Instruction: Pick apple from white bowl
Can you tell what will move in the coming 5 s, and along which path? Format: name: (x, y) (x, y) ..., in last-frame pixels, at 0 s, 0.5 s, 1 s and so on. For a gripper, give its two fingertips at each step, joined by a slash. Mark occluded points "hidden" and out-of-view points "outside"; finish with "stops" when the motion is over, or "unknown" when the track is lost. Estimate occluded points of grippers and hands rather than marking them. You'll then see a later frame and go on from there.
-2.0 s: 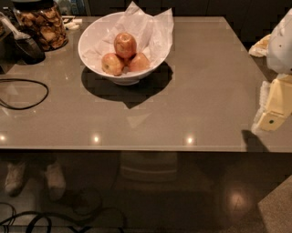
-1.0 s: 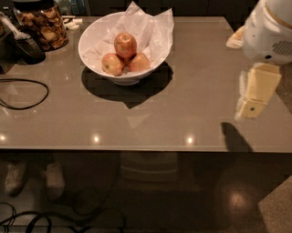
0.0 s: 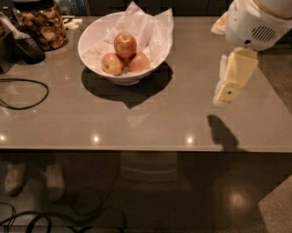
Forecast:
robot gripper: (217, 104)/(212, 30) (201, 85)/(203, 24) (188, 69)/(190, 18) (175, 67)/(177, 18) (163, 65)/(164, 19) (153, 63)/(155, 19) (150, 62)/(153, 19) (145, 56)/(149, 18) (140, 51)/(145, 16) (136, 47)/(142, 15) (136, 46)/(141, 16)

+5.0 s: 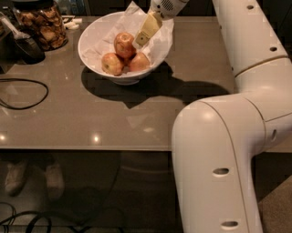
red apple: (125, 45) (125, 45) (125, 45) (125, 45) (125, 45) (125, 45) (125, 45) (125, 45) (123, 45) (123, 35) (124, 29)
robot gripper: (136, 46)/(141, 16) (132, 48)/(135, 18) (126, 49)/(130, 20) (122, 51)/(126, 22) (122, 54)/(125, 26) (122, 58)/(125, 29) (122, 57)/(124, 34) (122, 55)/(123, 38) (121, 55)/(122, 37) (121, 46)/(122, 28) (121, 39)/(123, 20)

